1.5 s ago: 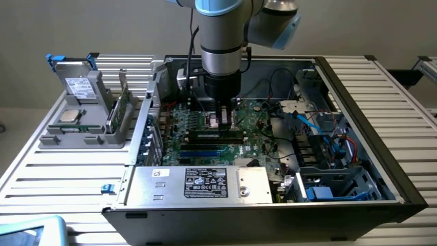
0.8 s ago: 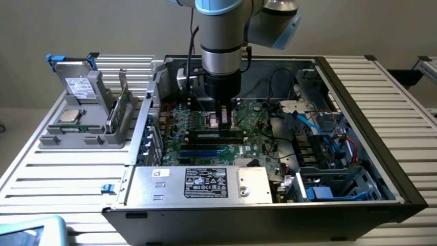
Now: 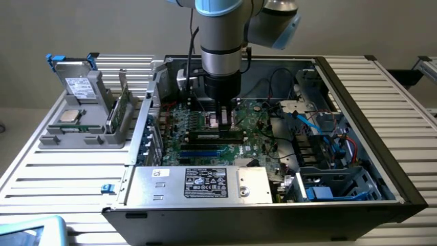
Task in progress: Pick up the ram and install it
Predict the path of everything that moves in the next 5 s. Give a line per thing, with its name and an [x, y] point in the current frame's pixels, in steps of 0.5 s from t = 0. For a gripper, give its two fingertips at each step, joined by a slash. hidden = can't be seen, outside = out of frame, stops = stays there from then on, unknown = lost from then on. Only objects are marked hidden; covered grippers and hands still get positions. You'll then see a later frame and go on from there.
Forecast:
gripper: [224, 133]/[224, 134] [224, 133]/[224, 134] [224, 134]/[224, 135] [223, 134]/[224, 135] [224, 132]/[224, 136] [228, 126]/[228, 130] stops

